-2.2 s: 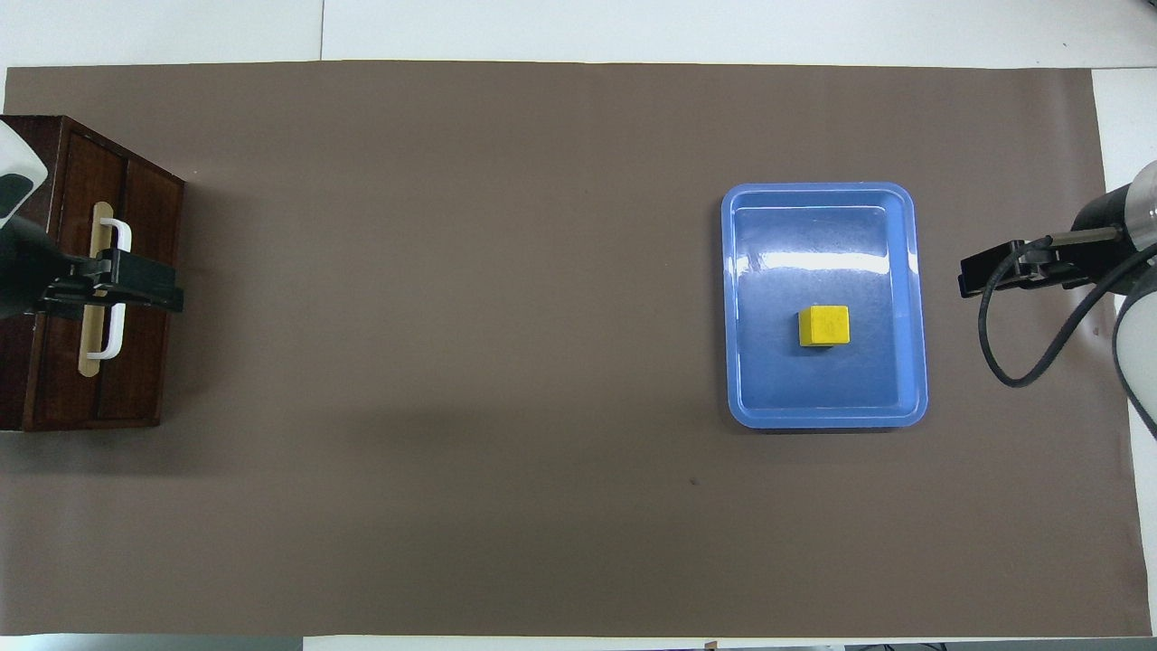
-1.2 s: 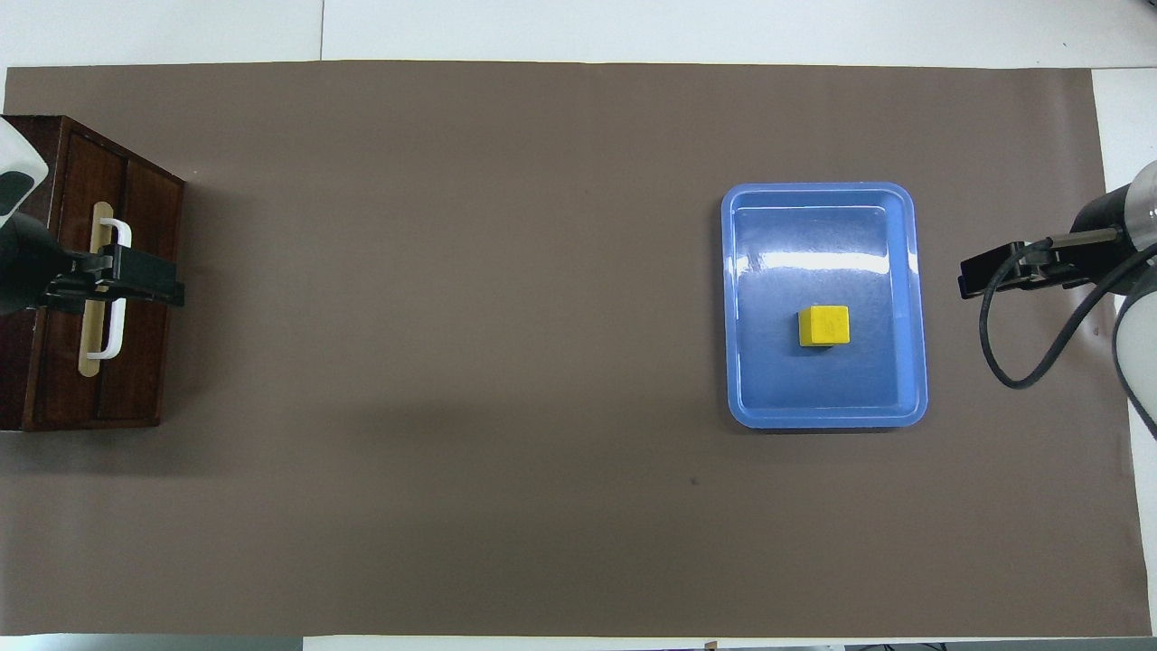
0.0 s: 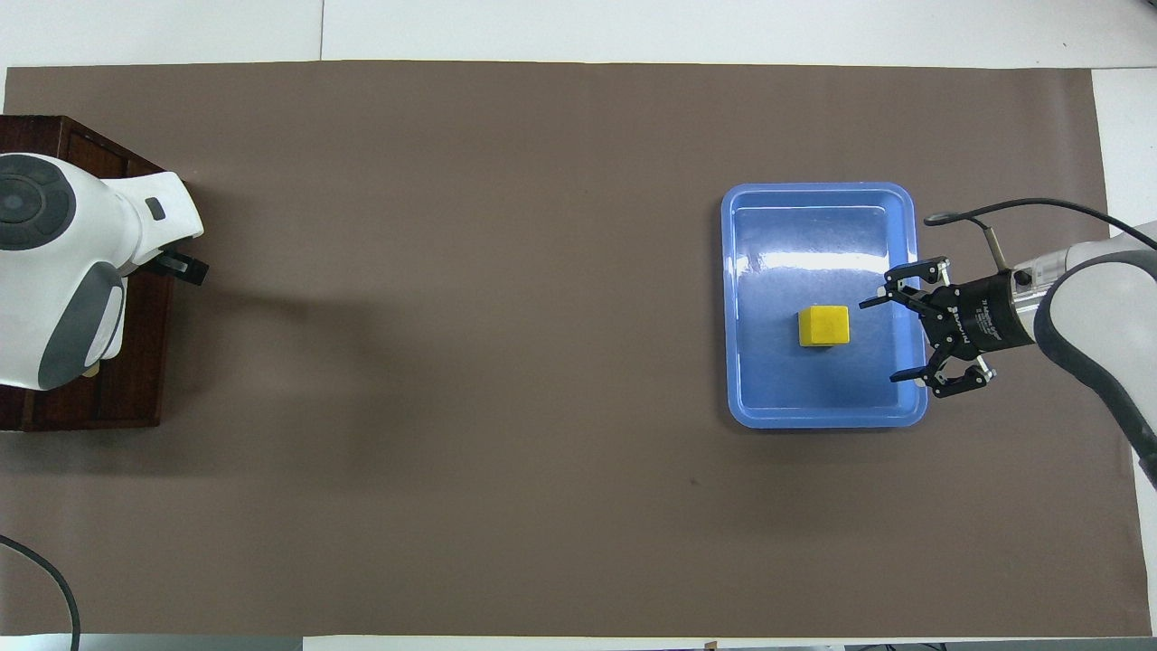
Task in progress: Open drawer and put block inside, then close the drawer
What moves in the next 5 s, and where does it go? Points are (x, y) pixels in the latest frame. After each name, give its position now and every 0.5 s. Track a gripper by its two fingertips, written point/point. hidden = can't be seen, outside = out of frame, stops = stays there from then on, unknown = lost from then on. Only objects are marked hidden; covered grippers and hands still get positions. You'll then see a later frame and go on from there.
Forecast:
yellow block: (824, 325) (824, 325) (822, 326) (821, 327) (821, 327) (821, 327) (821, 327) (817, 293) (692, 289) (572, 286) (546, 291)
wooden drawer with white handle: (54, 286) (84, 286) (117, 286) (143, 286) stops
robot's left gripper: (180, 267)/(101, 239) (258, 264)/(180, 250) (335, 276)/(260, 269) (331, 254)/(243, 267) (366, 243)/(305, 306) (369, 231)/(337, 307) (378, 230)/(355, 310) (378, 234)/(356, 314) (374, 238)/(363, 319) (429, 224)/(439, 299) (496, 246)/(513, 319)
robot's right gripper: (887, 374)/(860, 307) (872, 369)/(854, 304) (862, 371)/(843, 308) (861, 355)/(843, 292) (842, 353)/(822, 291) (841, 356)/(819, 296) (830, 347)/(817, 311) (827, 315)/(814, 278) (700, 280)/(690, 237) (580, 307)/(574, 263) (551, 315)/(545, 270)

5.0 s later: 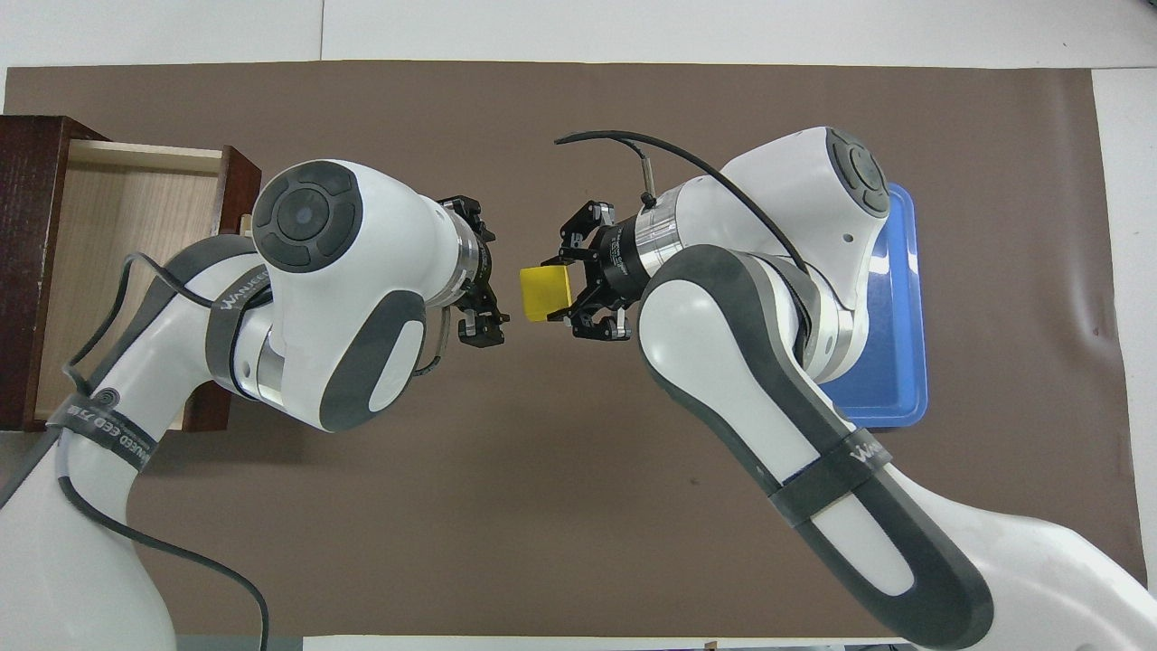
yellow block: (546, 291) (546, 291) (546, 291) (537, 289) (450, 272) (169, 239) (130, 269) (156, 293) (161, 293) (157, 293) hidden
wooden drawer with white handle: (143, 286) (143, 286) (143, 286) (143, 286) (143, 286) (143, 286) (143, 286) (143, 286) (143, 286) (139, 286) (97, 286)
robot's left gripper: (496, 246)/(513, 319) (515, 257)/(533, 330) (523, 276)/(535, 319) (524, 276)/(535, 319) (403, 240)/(409, 285) (144, 219)/(144, 266) (130, 254)/(125, 299) (131, 244)/(124, 317) (279, 242)/(262, 316) (225, 251)/(207, 323) (123, 248)/(105, 322)
robot's right gripper: (551, 315)/(545, 270) (551, 315)/(545, 270) (552, 315)/(546, 271) (552, 316)/(546, 269) (585, 314)/(578, 236) (741, 313)/(703, 237) (924, 313)/(847, 279) (1047, 303)/(949, 302) (1091, 306)/(993, 322) stops

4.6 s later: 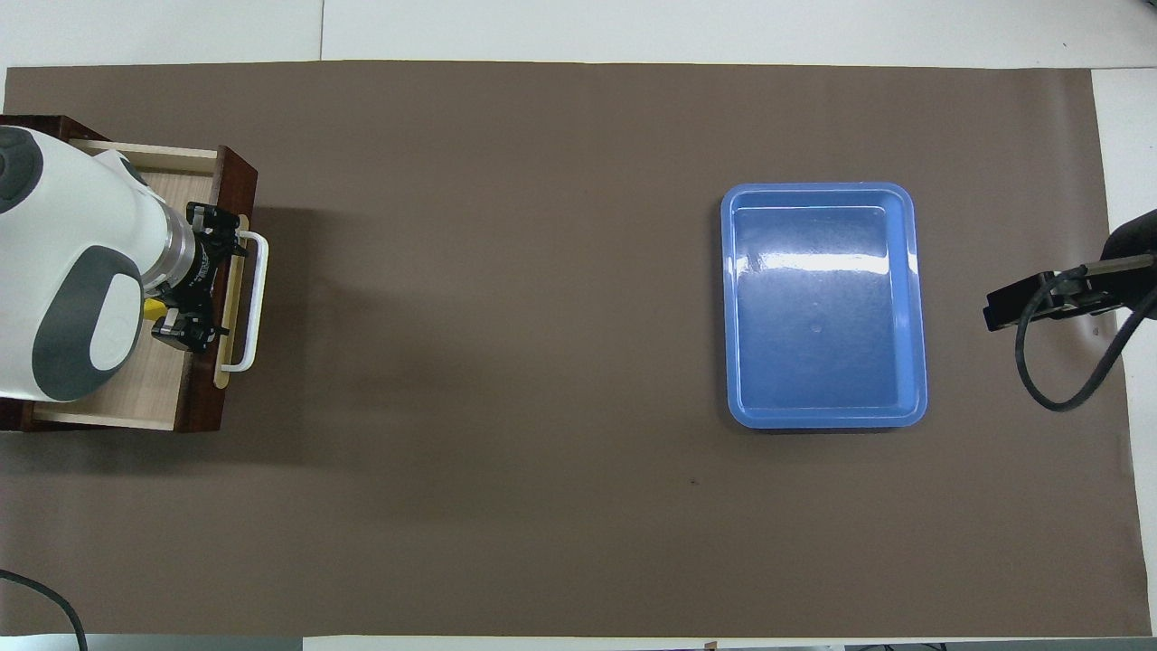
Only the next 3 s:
wooden drawer with white handle: (137, 286) (86, 286) (56, 286) stops
robot's left gripper: (207, 248)/(189, 321) (116, 249)/(97, 322) (90, 248)/(66, 320) (131, 251)/(81, 318) (208, 290)/(117, 323) (204, 302)/(109, 319) (204, 320)/(108, 333)

